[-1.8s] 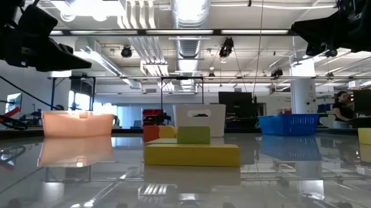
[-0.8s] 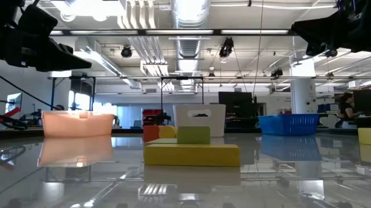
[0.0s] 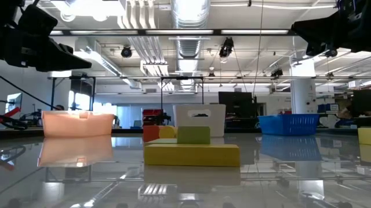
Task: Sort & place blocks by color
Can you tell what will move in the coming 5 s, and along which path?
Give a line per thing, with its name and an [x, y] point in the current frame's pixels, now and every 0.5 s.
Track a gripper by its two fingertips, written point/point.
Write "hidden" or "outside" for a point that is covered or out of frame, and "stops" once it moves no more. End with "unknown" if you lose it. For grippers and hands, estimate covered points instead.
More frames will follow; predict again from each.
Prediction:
robot's left gripper: [88, 70]/[88, 70] [88, 70]/[88, 70] [88, 70]/[88, 70] [90, 64]/[90, 64] [92, 56]/[92, 56] [96, 16]/[96, 16] [94, 6]/[94, 6] [96, 12]/[96, 12] [98, 20]/[97, 20] [97, 25]/[97, 25] [97, 23]/[97, 23]
robot's right gripper: [290, 38]/[289, 39] [290, 38]/[289, 39] [290, 38]/[289, 39] [290, 37]/[289, 39] [289, 31]/[288, 33] [286, 18]/[285, 20] [255, 21]/[254, 23] [217, 35]/[218, 36] [198, 45]/[199, 45] [178, 65]/[181, 66] [169, 85]/[174, 89]

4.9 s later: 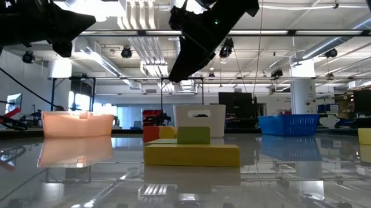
yellow cylinder block: [168, 133] [168, 133] [168, 133] [167, 134] [168, 133] [173, 117] [189, 72] [200, 112] hidden hidden hidden
robot's left gripper: [96, 23]/[96, 23] [96, 22]/[96, 22] [96, 21]/[96, 21] [95, 22]/[95, 22] [95, 21]/[95, 21] [95, 21]/[95, 21] [95, 21]/[95, 21] [95, 22]/[95, 22] [95, 20]/[95, 20] [97, 15]/[97, 14] [124, 9]/[124, 9]
robot's right gripper: [171, 80]/[176, 82] [168, 115]/[174, 113] [165, 131]/[170, 126] [165, 131]/[169, 127] [165, 132]/[170, 129] [171, 104]/[175, 105] [189, 71]/[191, 72] [198, 112]/[199, 111] [199, 122]/[201, 119] [193, 83]/[195, 84] [198, 29]/[197, 33]

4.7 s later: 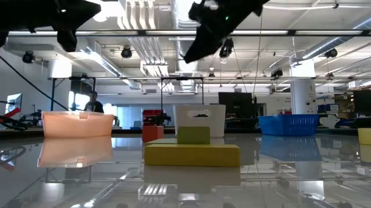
red block: hidden hidden hidden hidden hidden hidden hidden [5, 132] [72, 74] [155, 1] [157, 4]
robot's left gripper: [104, 12]/[104, 12] [129, 16]/[129, 16] outside outside outside outside outside outside [131, 42]/[134, 35] outside [151, 4]/outside
robot's right gripper: [186, 58]/[187, 61] [208, 16]/[207, 21] [214, 7]/[212, 11] [214, 9]/[212, 13] [214, 10]/[212, 14] [214, 10]/[212, 14] [214, 10]/[212, 14] [214, 10]/[212, 14] [207, 20]/[203, 24] [186, 2]/outside outside

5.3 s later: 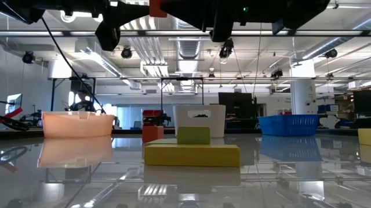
red block: [158, 6] [159, 8] [159, 6] [159, 7] [158, 6] [160, 15] [178, 41] [227, 77] [273, 103] hidden hidden
robot's left gripper: [154, 6]/outside [155, 9]/outside [155, 6]/outside [155, 7]/outside [155, 9]/outside [154, 8]/outside [151, 15]/outside [134, 16]/[137, 2] [128, 9]/outside [128, 11]/outside [128, 12]/outside
robot's right gripper: [161, 5]/outside [160, 4]/outside [160, 5]/outside [160, 3]/outside [160, 2]/outside [161, 10]/[160, 8] [173, 37]/[172, 35] [224, 80]/[227, 79] [275, 106]/[280, 105] [282, 122]/[287, 120] [274, 120]/[283, 118]

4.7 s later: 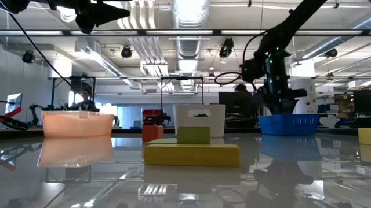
green block: [194, 138] [194, 138] [194, 138] [194, 138] [194, 138] [194, 138] [194, 138] [194, 138] [187, 105] [178, 64] [180, 32]
robot's left gripper: [128, 12]/outside [128, 12]/outside [128, 13]/outside [128, 13]/outside [128, 13]/outside [128, 13]/outside [128, 12]/outside [128, 12]/outside [128, 12]/outside [139, 6]/outside [158, 1]/outside
robot's right gripper: [279, 124]/[286, 123] [273, 108]/[281, 107] [265, 73]/[272, 76] [243, 62]/[246, 69] [209, 62]/[205, 69] [212, 88]/[209, 91] [187, 106]/[189, 113] [187, 130]/[189, 134] [199, 123]/[197, 125] [176, 55]/[176, 57] outside

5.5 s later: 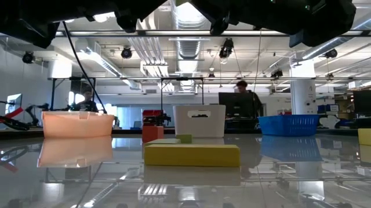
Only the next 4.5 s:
green block: [181, 1] [182, 1] [180, 5] [144, 50] [100, 94] hidden hidden hidden hidden hidden
robot's left gripper: outside outside outside [148, 48]/[152, 45] [83, 93]/[90, 94] [82, 110]/[88, 112] [82, 109]/[92, 114] [121, 75]/[132, 72] [147, 55]/[155, 43] [156, 67]/[164, 55]
robot's right gripper: outside outside outside [194, 7]/[197, 18] [204, 11]/[207, 19] [202, 17]/[206, 25] [203, 17]/[206, 25] [203, 21]/[206, 27] [204, 23]/[206, 27] [208, 36]/[209, 39]

